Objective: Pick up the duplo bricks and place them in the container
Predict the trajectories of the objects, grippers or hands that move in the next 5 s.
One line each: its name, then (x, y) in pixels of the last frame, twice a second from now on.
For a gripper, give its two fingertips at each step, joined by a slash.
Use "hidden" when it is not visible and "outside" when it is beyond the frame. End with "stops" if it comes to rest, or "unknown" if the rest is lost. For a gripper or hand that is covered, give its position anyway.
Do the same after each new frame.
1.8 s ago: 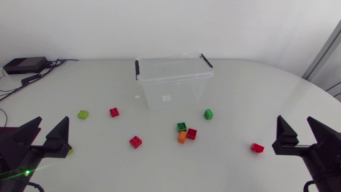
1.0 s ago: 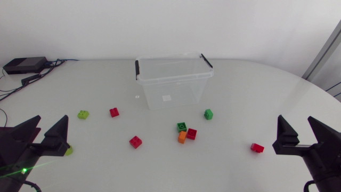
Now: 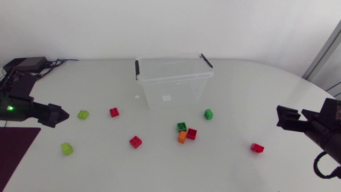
lime green duplo brick: (67, 149) (67, 149) (67, 149) (68, 149) (68, 143) (72, 122) (88, 100) (108, 78) (128, 67) (147, 65) (157, 91)
red duplo brick: (257, 148) (257, 148) (257, 148) (257, 148) (257, 148) (257, 148) (257, 148) (257, 148) (254, 132) (249, 105) (232, 76)
robot's left gripper: (48, 113)/(71, 120) (54, 129)/(64, 145) (62, 140)/(64, 158) (71, 150)/(72, 161) (72, 150)/(72, 157) (74, 123)/(75, 130) (91, 104)/(93, 110) (109, 81)/(112, 87) (138, 66)/(141, 72) (150, 68)/(154, 72) (131, 58)/(142, 68)
robot's right gripper: (273, 109)/(299, 113) (263, 123)/(287, 125) (257, 134)/(280, 126) (249, 140)/(268, 129) (255, 139)/(272, 125) (260, 159)/(270, 139) (255, 162)/(265, 141) (252, 161)/(259, 144) (255, 151)/(258, 146) (246, 116)/(250, 111) (228, 84)/(233, 80)

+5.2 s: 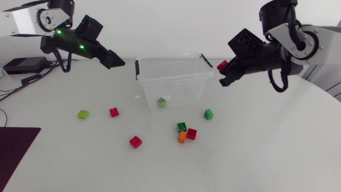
lime green duplo brick: (161, 102) (161, 102) (161, 102) (161, 102) (161, 102) (161, 103) (163, 105) (165, 108) (165, 110) (162, 107) (162, 107)
red duplo brick: (223, 66) (199, 54) (191, 66) (184, 78) (177, 87) (177, 87) (177, 88) (175, 89) (174, 90) stops
lime green duplo brick: hidden hidden hidden hidden hidden hidden hidden hidden hidden (65, 166) (101, 101)
robot's left gripper: (113, 58)/(126, 67) (84, 89)/(96, 97) (67, 115)/(78, 123) (47, 134)/(57, 146) (48, 172)/(56, 187) (52, 181)/outside (44, 191)/outside outside outside (61, 173)/(66, 178) (99, 103)/(105, 108)
robot's right gripper: (219, 75)/(223, 71) (196, 63)/(200, 59) (182, 65)/(185, 62) (179, 68)/(191, 56) (197, 74)/(211, 61) (207, 75)/(221, 62) (211, 77)/(225, 64) (215, 78)/(229, 65) (215, 77)/(229, 64) (221, 64)/(237, 50) (229, 68)/(247, 52)

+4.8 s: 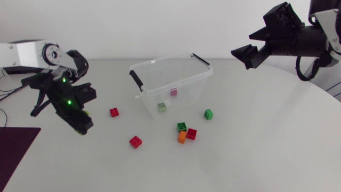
lime green duplo brick: (162, 107) (162, 107) (162, 107) (163, 107) (163, 107) (163, 107) (160, 103) (159, 99) stops
lime green duplo brick: (82, 130) (130, 57) (140, 81) (150, 105) (150, 105) hidden hidden hidden (147, 94) stops
robot's left gripper: (79, 132)/(84, 137) (128, 62)/(134, 66) (148, 58)/(155, 62) (144, 64)/(160, 74) (151, 81)/(166, 96) (161, 119)/(165, 132) (154, 108)/(158, 116) (149, 92)/(154, 100) (128, 101)/(138, 120) (129, 135)/(136, 154) (131, 135)/(139, 150)
robot's right gripper: (228, 57)/(247, 41) (225, 93)/(241, 77) (209, 115)/(223, 103) (199, 117)/(212, 109) (200, 119)/(212, 112) (200, 120)/(213, 113) (202, 121)/(214, 114) (202, 122)/(214, 115) (202, 121)/(211, 115) (213, 106)/(217, 103) (209, 75)/(213, 73)

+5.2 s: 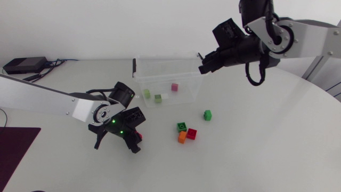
red duplo brick: (137, 137) (131, 131) hidden hidden hidden (160, 89) stops
green duplo brick: (208, 115) (208, 115) (208, 115) (208, 115) hidden hidden hidden hidden (184, 84) stops
robot's left gripper: (135, 135)/(140, 144) (132, 129)/(135, 136) (144, 60)/(150, 67) (152, 51)/(158, 56) (150, 48)/(158, 53) (132, 42)/(149, 56) (114, 94)/(121, 116) (110, 133)/(109, 160) (105, 162)/outside (107, 183)/outside (117, 188)/outside
robot's right gripper: (201, 66)/(205, 64) (199, 68)/(203, 65) (209, 99)/(219, 94) (207, 115)/(219, 109) (201, 119)/(213, 114) (204, 116)/(209, 115) (213, 87)/(217, 85) (192, 62)/(196, 60) (180, 66)/(191, 61) (187, 62)/(205, 55) (197, 65)/(216, 58)

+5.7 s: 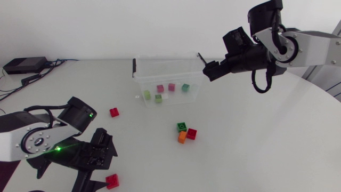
red duplo brick: (112, 181) (112, 180) (114, 171) (120, 141) (135, 92) (139, 82) (148, 63) (150, 80) (152, 98) (153, 101) (153, 101)
red duplo brick: (191, 134) (191, 134) (191, 134) (192, 133) (193, 130) (190, 131) (190, 131) (193, 110) (195, 89) (188, 89) (178, 94)
robot's left gripper: (117, 158)/(108, 188) (119, 166)/outside (121, 171)/(119, 181) (126, 134)/(127, 142) (139, 90)/(142, 98) (142, 83)/(146, 90) (151, 58)/(155, 65) (154, 57)/(160, 65) (141, 48)/(154, 64) (138, 95)/(142, 120) (135, 157)/(125, 187)
robot's right gripper: (201, 75)/(220, 67) (197, 88)/(215, 79) (191, 124)/(204, 109) (189, 146)/(197, 129) (188, 146)/(194, 132) (191, 135)/(200, 118) (189, 141)/(196, 125) (191, 135)/(193, 129) (195, 102)/(198, 96) (190, 68)/(195, 63) (184, 64)/(190, 59)

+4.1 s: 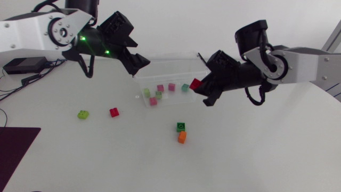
lime green duplo brick: (159, 95) (159, 95) (159, 95) (159, 95) (159, 95) (159, 95) (159, 95) (159, 95) (159, 95) (161, 94) (167, 93)
red duplo brick: (196, 85) (186, 90) (176, 95) (167, 100) stops
light blue duplo brick: hidden hidden hidden hidden hidden hidden (141, 157) (150, 107) (156, 70) (154, 74) (149, 95)
orange duplo brick: (182, 137) (182, 137) (182, 137) (182, 137) (182, 137) (182, 137) (182, 137) (182, 137) (182, 136) (188, 124) (195, 89)
robot's left gripper: (138, 49)/(151, 67) (138, 108)/(138, 135) (134, 161)/(123, 191) (134, 185)/outside outside outside (143, 150)/(142, 160) (151, 104)/(152, 112) (155, 71)/(159, 77) (155, 62)/(159, 67) (133, 53)/(145, 66)
robot's right gripper: (194, 93)/(198, 87) (188, 65)/(193, 61) (182, 64)/(192, 57) (185, 66)/(200, 55) (186, 78)/(202, 66) (186, 113)/(201, 97) (181, 137)/(192, 120) (182, 150)/(191, 134) (181, 146)/(187, 136) (186, 135)/(190, 129) (194, 98)/(199, 92)

